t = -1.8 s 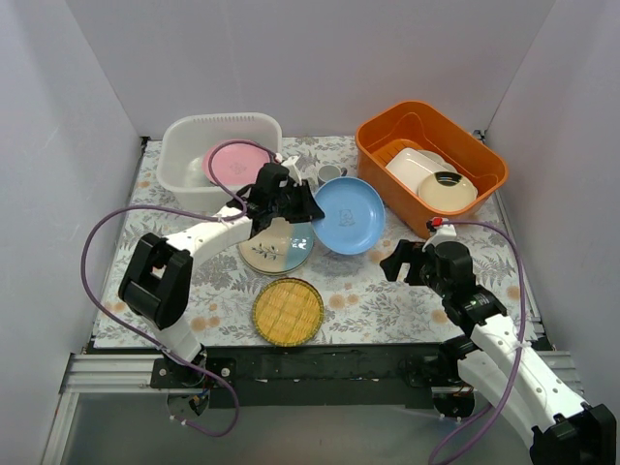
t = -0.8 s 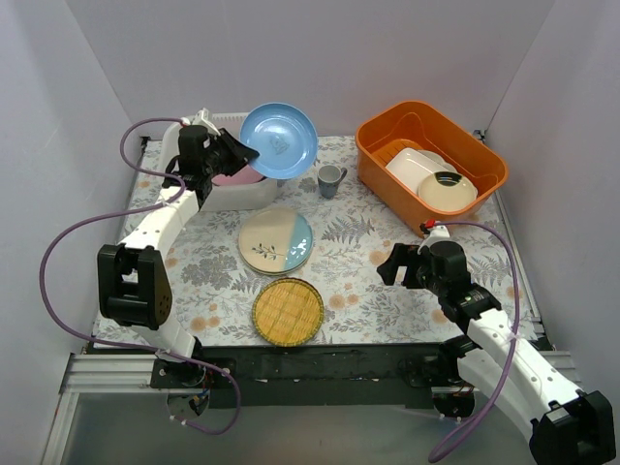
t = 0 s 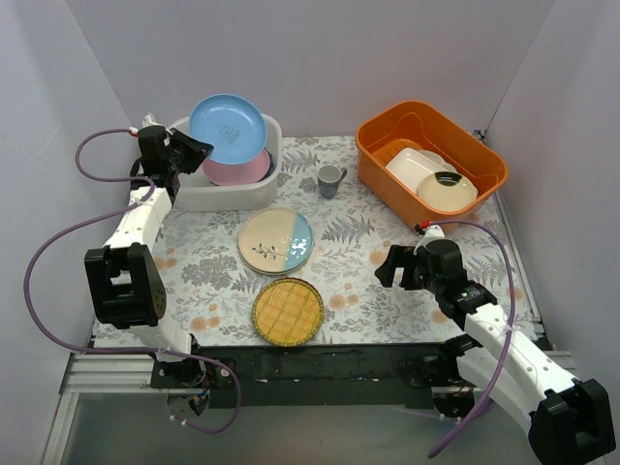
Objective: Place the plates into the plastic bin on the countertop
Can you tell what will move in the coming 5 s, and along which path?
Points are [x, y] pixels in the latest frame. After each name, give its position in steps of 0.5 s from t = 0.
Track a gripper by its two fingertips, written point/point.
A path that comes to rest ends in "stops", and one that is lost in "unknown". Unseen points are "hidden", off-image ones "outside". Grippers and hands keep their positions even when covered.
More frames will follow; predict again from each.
blue plate: [228, 129] [231, 145] [233, 152] [234, 158] stops
yellow woven plate: [288, 312] [288, 312] [288, 312] [288, 312] [288, 312] [288, 312] [288, 312] [288, 311] [306, 298] [325, 282] [332, 277]
red-brown plate: hidden hidden hidden hidden hidden hidden hidden [289, 309] [307, 297] [326, 282] [333, 277]
robot's left gripper: [209, 149]/[211, 146] [213, 162]/[215, 159] [214, 170]/[219, 162] [203, 170]/[221, 146] [218, 173]/[239, 152] [238, 227]/[261, 209] [241, 265]/[265, 247] [240, 272]/[264, 254] [239, 273]/[264, 256] [263, 274]/[284, 261] [291, 282]/[309, 273]
robot's right gripper: [376, 271]/[404, 271] [376, 271]/[403, 271] [373, 273]/[399, 272] [370, 274]/[396, 273] [365, 282]/[389, 280] [348, 289]/[369, 285] [323, 296]/[338, 291] [311, 296]/[317, 294] [327, 283]/[327, 283] [357, 268]/[358, 268] [361, 268]/[361, 268]

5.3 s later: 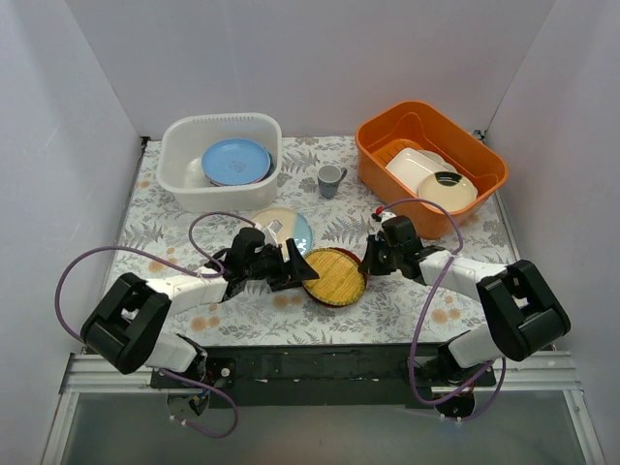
yellow woven plate: [333, 277] [336, 277] [337, 276] [337, 275] [338, 259] [333, 237] [320, 204] [304, 174] [288, 153] [269, 136] [248, 131]
robot's left gripper: [302, 283]/[318, 276] [316, 280]/[318, 279] [316, 279]/[318, 278] [316, 277]/[317, 276] [317, 259]/[318, 259] [316, 249]/[318, 249] [301, 210]/[302, 209] [289, 183]/[290, 182] [272, 162]/[273, 161] [253, 146]/[254, 145] [235, 145]/[236, 143]
robot's right gripper: [362, 268]/[362, 268] [364, 269]/[365, 269] [366, 271]/[370, 271] [362, 264]/[390, 261] [365, 266]/[392, 262] [362, 268]/[389, 262] [358, 270]/[384, 264] stops

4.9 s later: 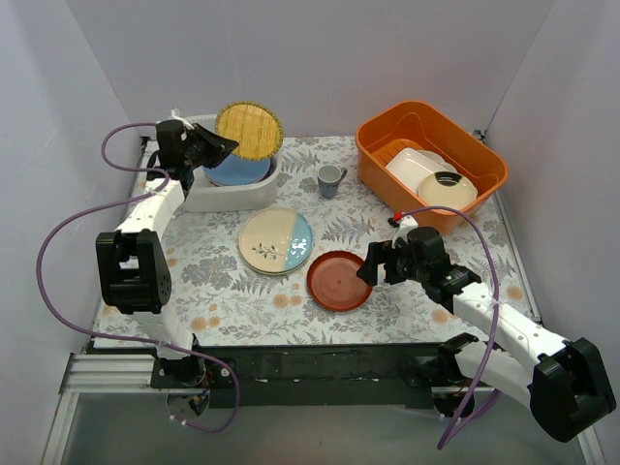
yellow woven plate: [249, 131] [242, 143] [237, 156] stops
robot's left gripper: [236, 144]/[237, 143] [223, 150]/[224, 148] [225, 168]/[226, 166] [221, 170]/[225, 165] [201, 167]/[219, 142] [198, 152]/[217, 128] [245, 171]/[267, 154] [276, 208]/[300, 197] [290, 230]/[314, 222] [294, 241]/[316, 236] [301, 257]/[320, 256]
robot's right gripper: [358, 272]/[383, 266] [358, 271]/[383, 265] [357, 275]/[383, 269] [357, 277]/[382, 271] [357, 278]/[383, 271] [360, 282]/[384, 276] [361, 286]/[379, 282] [365, 281]/[366, 281] [366, 281]/[366, 281] [369, 277]/[369, 277] [373, 267]/[373, 267]

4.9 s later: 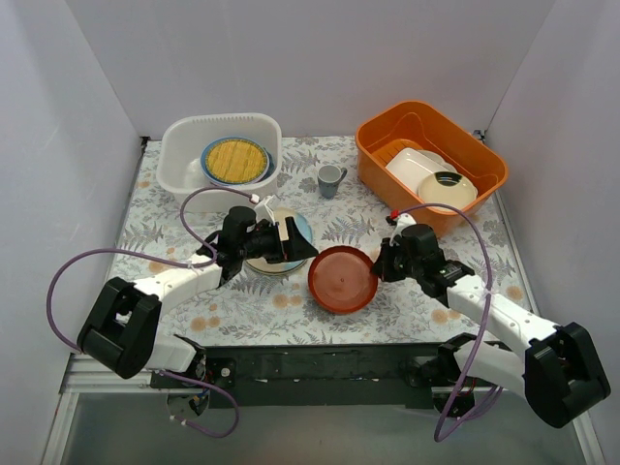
red-brown plate: [343, 279] [344, 276] [344, 275] [343, 276] [342, 278] [341, 276] [342, 257] [338, 215] [306, 172] [257, 139] [235, 133]
robot's left gripper: [298, 255]/[318, 252] [309, 267]/[327, 267] [313, 272]/[328, 272] [322, 275]/[324, 275] [322, 276]/[324, 276] [320, 275]/[323, 275] [321, 261]/[324, 261] [322, 216]/[325, 216] [285, 170]/[288, 169] [239, 152]/[241, 150] [217, 148]/[219, 145]
robot's right gripper: [372, 268]/[372, 268] [374, 263]/[374, 263] [373, 264]/[373, 264] [372, 265]/[372, 265] [367, 266]/[374, 265] [361, 265]/[384, 261] [362, 264]/[388, 260] [363, 269]/[390, 265] [364, 277]/[391, 273] [364, 281]/[391, 277] [364, 282]/[391, 278]

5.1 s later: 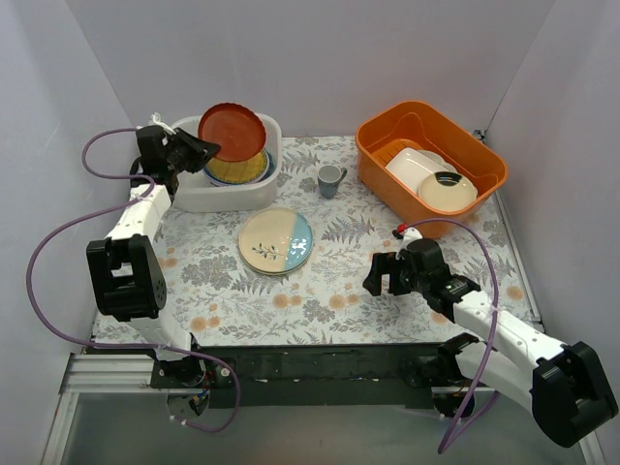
red-brown plate: [232, 133] [230, 150] [230, 156] [230, 161] stops
cream and blue plate with twig motif: [276, 240] [276, 240] [276, 240] [276, 240] [276, 240] [276, 240] [276, 240] [276, 240] [277, 244] [283, 257] [296, 264]
cream and green plate: [275, 243] [275, 243] [275, 243] [275, 243] [275, 243] [275, 243] [275, 243] [275, 243] [276, 247] [282, 260] [294, 268]
robot's left gripper: [216, 149]/[218, 146] [215, 164]/[217, 161] [216, 169]/[218, 167] [200, 169]/[217, 146] [201, 155]/[222, 132] [234, 218]/[258, 200] [236, 246]/[259, 228] [238, 249]/[261, 231] [238, 250]/[261, 232] [237, 257]/[260, 240] [247, 267]/[268, 253]
robot's right gripper: [364, 283]/[391, 279] [364, 284]/[390, 280] [362, 283]/[388, 278] [360, 282]/[386, 277] [355, 279]/[380, 275] [335, 266]/[357, 262] [315, 256]/[335, 252] [307, 245]/[324, 244] [304, 241]/[310, 241] [320, 244]/[320, 244] [333, 253]/[333, 253]

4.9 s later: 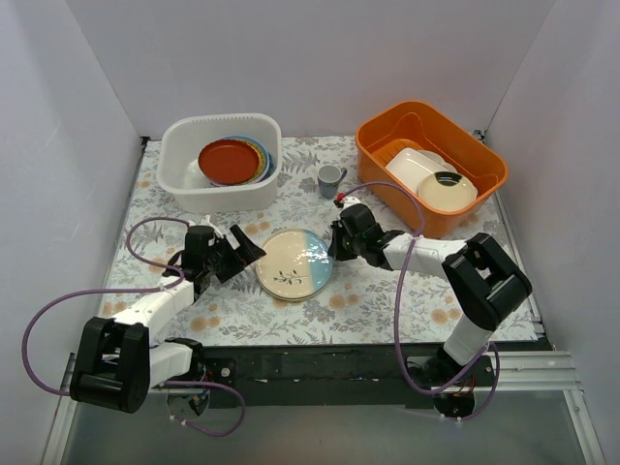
cream and blue plate with twig motif: [294, 264] [301, 265] [307, 265] [310, 264] [311, 265] [312, 266] [313, 269] [315, 269] [315, 268] [316, 265] [320, 254]
robot's left gripper: [243, 267]/[264, 252] [258, 264]/[277, 253] [268, 268]/[287, 257] [278, 263]/[292, 255] [283, 268]/[289, 265] [284, 270]/[288, 267] [285, 269]/[289, 267] [285, 267]/[288, 265] [286, 263]/[289, 262] [288, 260]/[290, 258] [292, 249]/[295, 247]
robot's right gripper: [331, 251]/[331, 251] [339, 253]/[339, 253] [343, 254]/[343, 254] [346, 254]/[346, 254] [345, 250]/[345, 250] [345, 250]/[345, 250] [343, 259]/[349, 257] [338, 261]/[357, 257] [342, 258]/[367, 253] [344, 259]/[371, 253] [346, 254]/[373, 248]

